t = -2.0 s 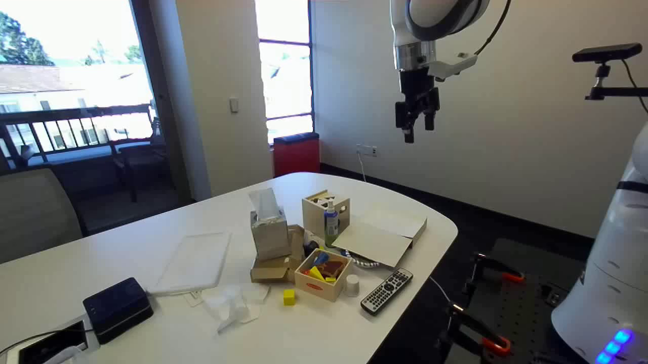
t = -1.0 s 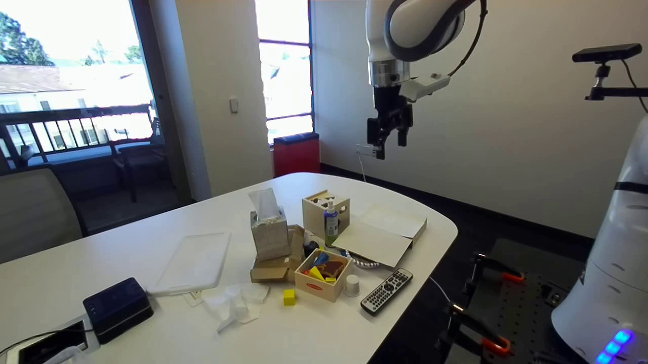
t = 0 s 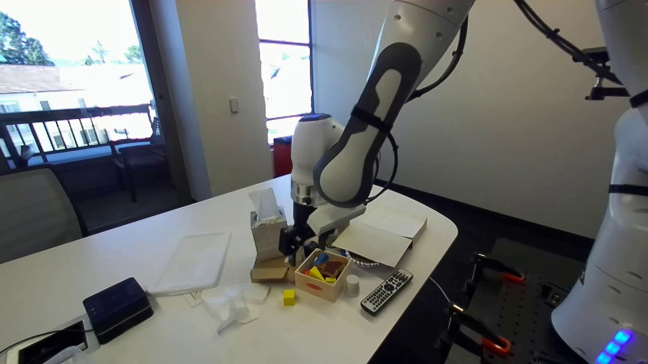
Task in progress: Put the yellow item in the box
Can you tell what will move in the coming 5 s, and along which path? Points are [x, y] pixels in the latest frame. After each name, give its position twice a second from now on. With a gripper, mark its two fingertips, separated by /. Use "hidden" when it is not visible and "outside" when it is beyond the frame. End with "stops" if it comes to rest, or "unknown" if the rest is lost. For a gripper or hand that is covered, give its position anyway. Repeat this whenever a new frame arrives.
yellow cube: [289, 297] [289, 297] [289, 297] [289, 297] [289, 297] [286, 297] [281, 293] [277, 253] [292, 199] [314, 179] [332, 180]
gripper: [320, 247]/[294, 262] [300, 272]/[270, 282] [300, 278]/[271, 284] [299, 286]/[269, 290] [299, 292]/[269, 296] [291, 300]/[273, 302] [286, 297]/[276, 298] [279, 254]/[268, 255] [295, 199]/[285, 200] [318, 180]/[310, 182] [335, 181]/[329, 184]

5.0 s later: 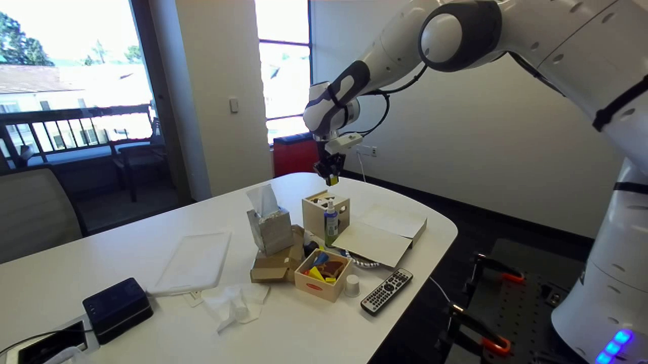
yellow cube: [332, 180] [332, 193] [327, 197] stops
gripper: [335, 181]/[329, 184] [335, 194]/[329, 197] [328, 198]/[323, 201] stops

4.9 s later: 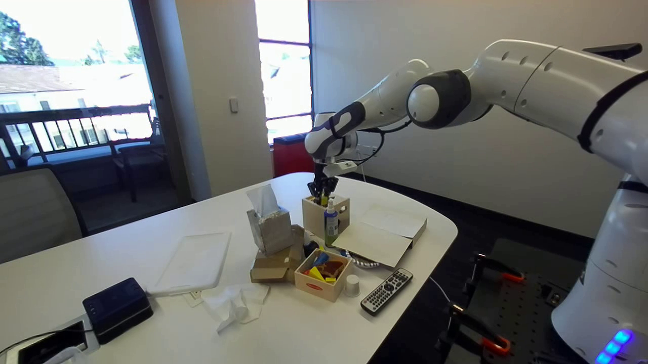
gripper: [325, 202]/[319, 204] [326, 202]/[320, 204] [326, 202]/[320, 204] [326, 202]/[320, 204] [327, 203]/[321, 205] [329, 203]/[323, 206] [332, 204]/[322, 208] [337, 204]/[321, 210] [332, 199]/[315, 205] [319, 180]/[301, 185] [320, 174]/[301, 179]

